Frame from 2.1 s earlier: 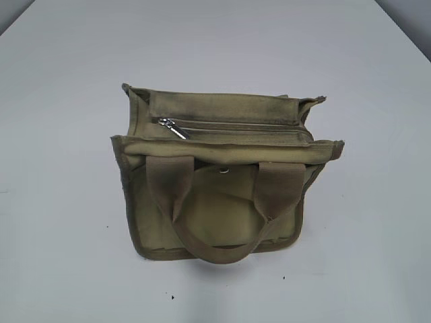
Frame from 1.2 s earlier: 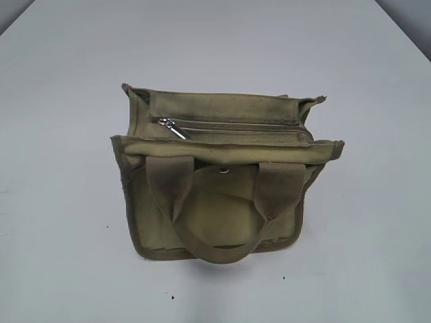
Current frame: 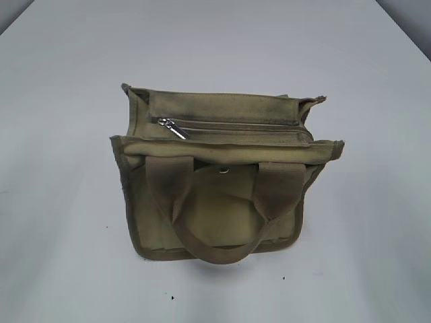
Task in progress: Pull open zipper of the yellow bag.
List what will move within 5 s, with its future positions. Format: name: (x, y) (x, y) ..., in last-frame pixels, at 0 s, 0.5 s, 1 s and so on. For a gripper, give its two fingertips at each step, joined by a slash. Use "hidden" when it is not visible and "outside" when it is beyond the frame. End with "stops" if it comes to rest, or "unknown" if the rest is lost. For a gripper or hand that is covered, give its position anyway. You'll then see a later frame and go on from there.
robot's left gripper: outside (68, 125)/(83, 105) (143, 136)/(160, 119) (163, 119)/(172, 109) (168, 108)/(169, 107) (169, 106)/(171, 105) stops
robot's right gripper: outside (332, 120)/(369, 95) (219, 123)/(247, 92) (176, 116)/(201, 87) (169, 119)/(189, 92) (180, 127)/(191, 109) (192, 127)/(192, 126) (181, 118)/(183, 113) (178, 115)/(186, 95) (180, 129)/(184, 116) (196, 128)/(196, 128)

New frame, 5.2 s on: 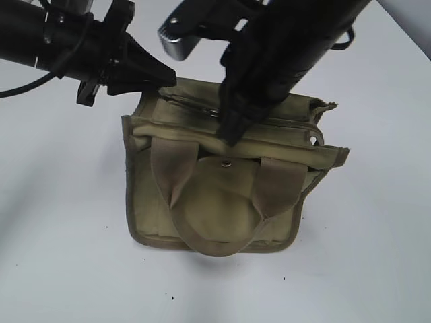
robot's left gripper: (174, 106)/(175, 105) (174, 105)/(175, 103) (157, 108)/(170, 97) outside outside stops
robot's right gripper: (223, 125)/(223, 125) (356, 141)/(356, 141) (323, 134)/(352, 124) (422, 184)/outside outside outside stops

